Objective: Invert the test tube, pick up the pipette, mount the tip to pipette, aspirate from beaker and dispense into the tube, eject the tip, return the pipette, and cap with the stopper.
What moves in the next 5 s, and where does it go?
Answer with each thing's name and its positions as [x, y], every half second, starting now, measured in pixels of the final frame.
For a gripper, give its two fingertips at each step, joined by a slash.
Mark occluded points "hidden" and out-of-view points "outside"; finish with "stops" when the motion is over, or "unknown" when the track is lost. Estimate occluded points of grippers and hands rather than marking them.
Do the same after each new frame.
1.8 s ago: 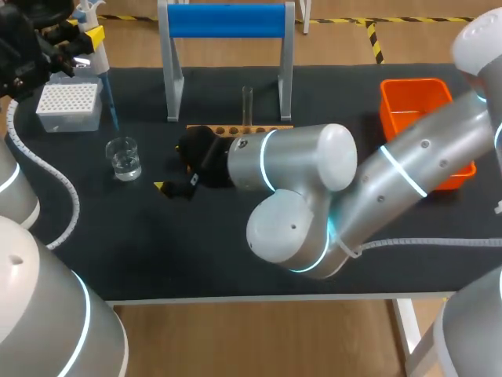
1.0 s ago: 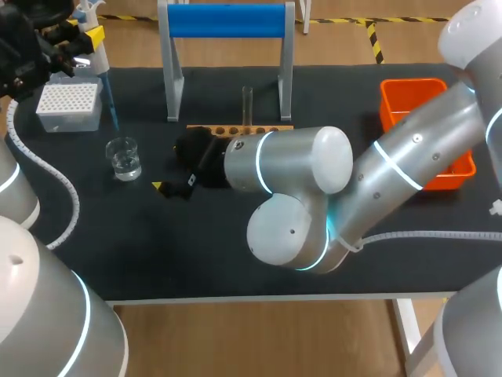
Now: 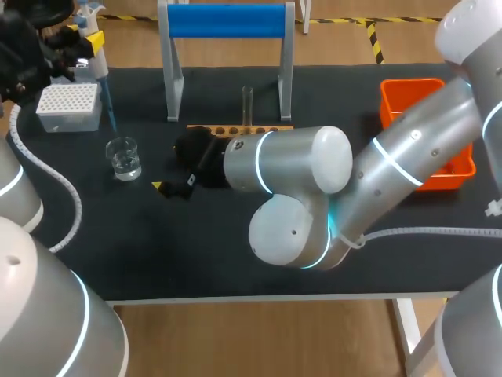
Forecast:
white and blue pipette with tip: [98, 61] [103, 75] [105, 84] [107, 91] [108, 96] [110, 99] [110, 100] stops
robot's left gripper: [92, 28]/[101, 34] [98, 44]/[106, 49] [100, 53]/[108, 58] [101, 60]/[109, 65] [101, 66]/[110, 70] [104, 69]/[112, 74] stops

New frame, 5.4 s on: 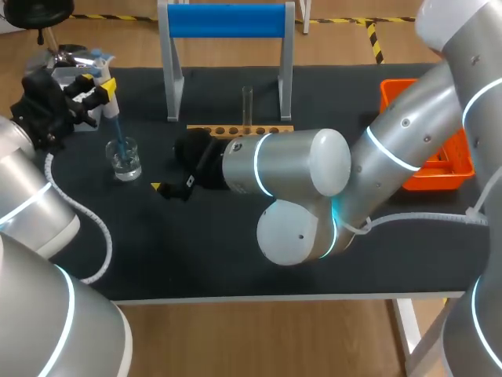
robot's right gripper: [153, 185]/[172, 153] [153, 185]/[172, 153] [153, 185]/[172, 153] [153, 185]/[172, 153] [152, 185]/[172, 153] [180, 177]/[200, 145] [198, 148]/[219, 117] [203, 126]/[220, 92] [192, 100]/[206, 65] [176, 86]/[179, 54] [159, 66]/[158, 57]

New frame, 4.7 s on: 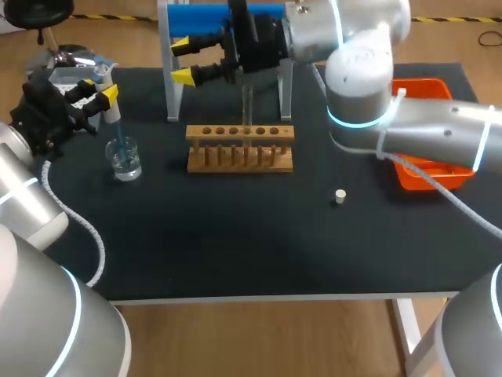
robot's right gripper: [170, 77]/[169, 54] [152, 59]/[152, 59] [132, 51]/[132, 51] [111, 49]/[111, 49] [95, 46]/[95, 45] [90, 47]/[90, 47] [87, 52]/[87, 52] [85, 54]/[85, 54] [86, 56]/[86, 56] [86, 60]/[86, 60] [88, 66]/[88, 66]

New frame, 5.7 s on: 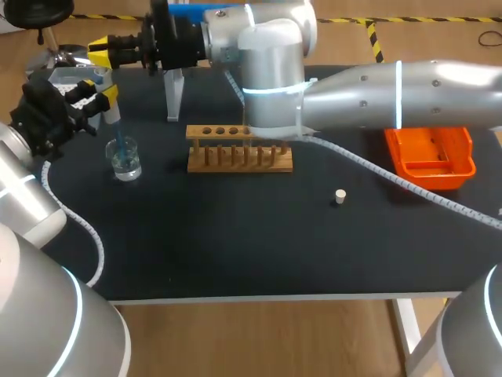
robot's right gripper: [86, 57]/[86, 52] [122, 72]/[119, 44] [186, 82]/[182, 51] [244, 85]/[242, 55] [275, 98]/[273, 69] [278, 113]/[275, 84] [272, 122]/[267, 94] [262, 126]/[257, 98] [254, 123]/[250, 96] [245, 123]/[243, 95] [239, 124]/[238, 95]

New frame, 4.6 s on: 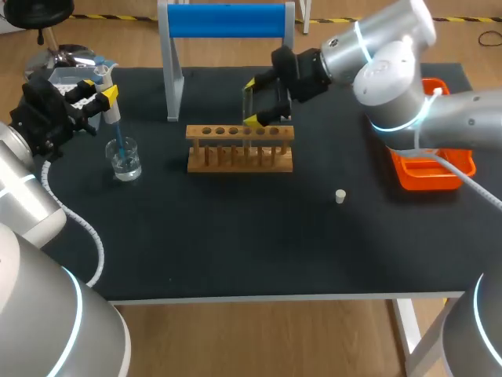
white and blue pipette with tip: [111, 109] [111, 109] [111, 109] [110, 108] [107, 100] [118, 71] [151, 37] [194, 8] [213, 5] [232, 1] [234, 1]
robot's left gripper: [106, 81]/[115, 87] [106, 81]/[115, 87] [106, 81]/[115, 87] [106, 81]/[115, 86] [103, 72]/[112, 78] [107, 46]/[116, 53] outside/[154, 6] outside outside outside outside

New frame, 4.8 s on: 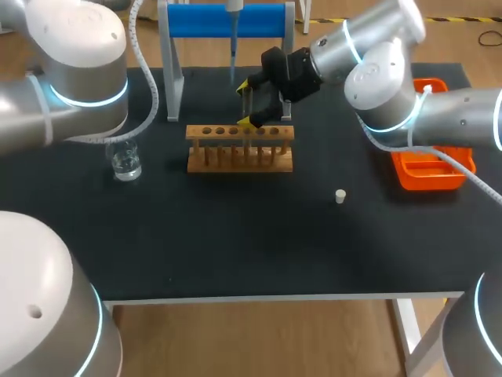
white and blue pipette with tip: [235, 1] [234, 2] [234, 2] [237, 4] [241, 6] [243, 9] [242, 13] [238, 12] [239, 9] [241, 10] [243, 10]

